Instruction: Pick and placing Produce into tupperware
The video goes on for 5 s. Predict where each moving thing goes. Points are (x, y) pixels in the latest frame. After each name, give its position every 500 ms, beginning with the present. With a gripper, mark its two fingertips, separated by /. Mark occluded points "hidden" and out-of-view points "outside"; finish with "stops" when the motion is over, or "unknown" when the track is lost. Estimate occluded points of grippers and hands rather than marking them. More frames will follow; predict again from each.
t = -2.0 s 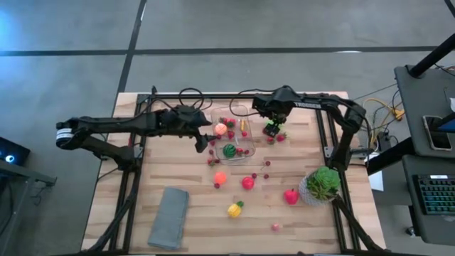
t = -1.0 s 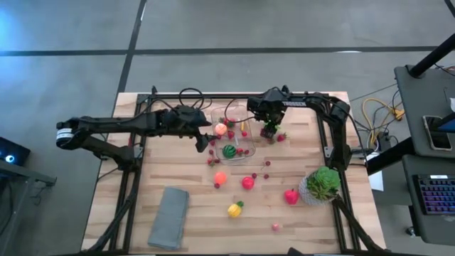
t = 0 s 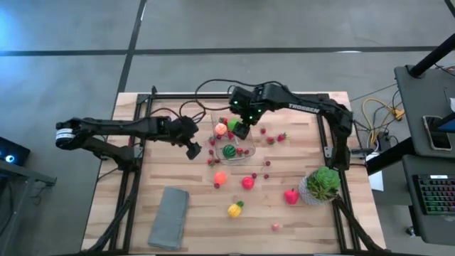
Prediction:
green toy lime: (233, 124) (236, 136) (237, 141) (237, 141) (237, 142) (238, 142) (238, 142) (239, 142) stops
dark red cherry: (213, 142) (213, 142) (213, 142) (213, 142) (213, 143) (213, 139) (216, 129) (224, 126) (226, 131) (227, 137) (227, 138)
robot's left gripper: (195, 136)/(201, 146) (199, 137)/(206, 147) (208, 138)/(212, 150) (209, 136)/(215, 146) (213, 137)/(217, 144) (212, 139)/(215, 143) (214, 118)/(217, 123) (225, 117)/(231, 126) (203, 145)/(205, 157) (201, 150)/(203, 161) (202, 149)/(204, 160)
robot's right gripper: (239, 131)/(245, 123) (241, 123)/(250, 112) (263, 106)/(275, 95) (278, 97)/(292, 88) (278, 104)/(292, 94) (278, 105)/(290, 95) (275, 102)/(288, 92) (271, 104)/(283, 96) (274, 109)/(286, 100) (285, 135)/(297, 129) (276, 137)/(288, 137)

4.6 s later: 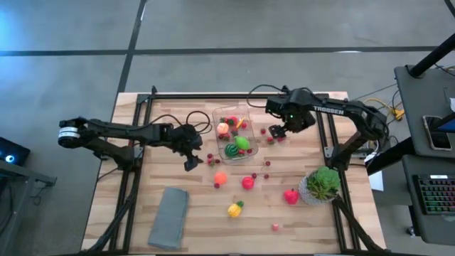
red strawberry with green stem: (282, 137) (282, 137) (282, 138) (276, 138) (258, 135) (240, 133) (232, 134) stops
robot's left gripper: (201, 150)/(203, 161) (202, 149)/(204, 160) (202, 149)/(204, 160) (202, 149)/(204, 160) (202, 149)/(204, 160) (202, 147)/(203, 159) (202, 148)/(204, 159) (205, 145)/(206, 155) (209, 151)/(209, 158) (212, 152)/(212, 159) (211, 155)/(211, 158)
robot's right gripper: (283, 137)/(295, 133) (276, 137)/(288, 138) (277, 138)/(287, 140) (280, 138)/(287, 140) (274, 136)/(280, 137) (246, 120)/(252, 118) (238, 123)/(248, 118) (245, 118)/(255, 112) (249, 121)/(259, 114) stops

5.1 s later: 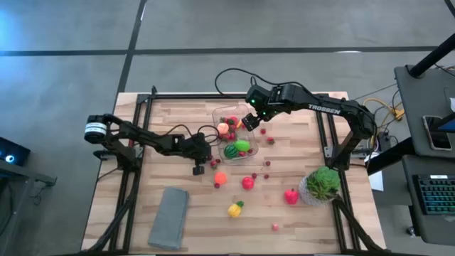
dark red cherry: (210, 157) (204, 139) (224, 136) (240, 135) (246, 136) stops
small red cherry: (263, 131) (263, 131) (263, 131) (263, 131) (263, 131) hidden (263, 131) (263, 131) hidden hidden (239, 122)
robot's left gripper: (211, 155)/(211, 158) (206, 137)/(206, 139) (228, 126)/(229, 129) (214, 129)/(218, 139) (202, 136)/(207, 145) (201, 138)/(206, 146) (201, 138)/(206, 146) (201, 138)/(206, 146) (201, 138)/(206, 147) (201, 138)/(206, 147) (204, 135)/(208, 145)
robot's right gripper: (250, 121)/(260, 115) (252, 123)/(262, 116) (258, 109)/(270, 104) (266, 115)/(276, 107) (264, 135)/(273, 130) (263, 132)/(272, 130) (259, 132)/(268, 129) (260, 132)/(267, 130) (262, 132)/(266, 131) (259, 122)/(263, 121) (240, 116)/(242, 115)

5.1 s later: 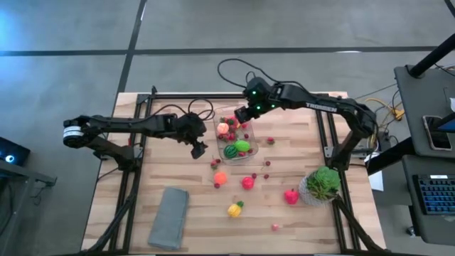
small red cherry: (239, 122) (229, 140) (223, 146) stops
strawberry with dark leaves: (214, 165) (214, 165) (214, 165) (214, 165) (214, 165) (214, 165) (214, 165) (212, 164) (210, 161) (211, 147) (219, 134)
robot's left gripper: (203, 136)/(208, 146) (200, 146)/(204, 155) (211, 158)/(211, 170) (215, 163)/(215, 174) (215, 159)/(215, 170) (214, 161)/(215, 171) (215, 160)/(216, 167) (214, 160)/(215, 165) (211, 160)/(211, 164) (209, 139)/(210, 144) (222, 131)/(224, 134)
robot's right gripper: (238, 118)/(240, 117) (236, 114)/(243, 111) (241, 118)/(248, 112) (243, 118)/(250, 113) (244, 119)/(250, 113) (244, 119)/(250, 113) (245, 118)/(251, 111) (245, 118)/(251, 111) (246, 118)/(252, 111) (247, 115)/(254, 109) (262, 83)/(272, 79)

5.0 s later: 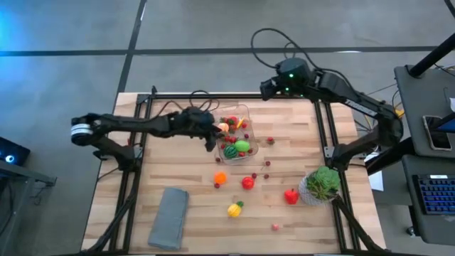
strawberry with dark leaves: (219, 134) (232, 129) (243, 129) stops
strawberry with dark leaves: (271, 141) (271, 141) (271, 141) (271, 141) (271, 141) (271, 141) (271, 141) (269, 139) (258, 133) (240, 131) (241, 134)
robot's left gripper: (222, 131)/(224, 134) (230, 126)/(234, 135) (212, 132)/(217, 141) (208, 135)/(213, 144) (206, 137)/(210, 146) (206, 137)/(210, 146) (206, 137)/(210, 146) (206, 137)/(210, 146) (205, 138)/(209, 148) (206, 139)/(208, 149) (207, 149)/(206, 161)
robot's right gripper: (262, 83)/(272, 79) (271, 97)/(281, 91) (280, 133)/(289, 128) (268, 139)/(278, 137) (267, 141)/(277, 139) (266, 141)/(275, 139) (268, 141)/(274, 140) (267, 142)/(272, 141) (251, 125)/(255, 123) (233, 127)/(241, 124) (252, 113)/(263, 108)

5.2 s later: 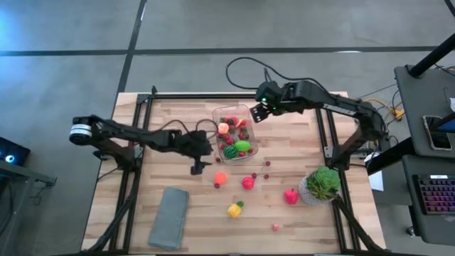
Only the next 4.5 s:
dark red cherry: (218, 159) (218, 159) (218, 159) (218, 160) (218, 161) (217, 151) (223, 132) (225, 133) stops
robot's left gripper: (213, 151)/(212, 163) (215, 155)/(215, 164) (218, 156)/(218, 165) (217, 158)/(217, 165) (217, 160)/(217, 163) (216, 151)/(216, 152) (224, 129)/(225, 131) (226, 133)/(231, 141) (213, 129)/(217, 138) (204, 136)/(208, 144)
robot's right gripper: (260, 110)/(272, 105) (271, 111)/(282, 106) (273, 113)/(285, 108) (273, 113)/(285, 108) (273, 113)/(284, 108) (274, 113)/(285, 109) (276, 114)/(286, 109) (280, 136)/(289, 129) (272, 167)/(274, 156) (265, 171)/(269, 161)

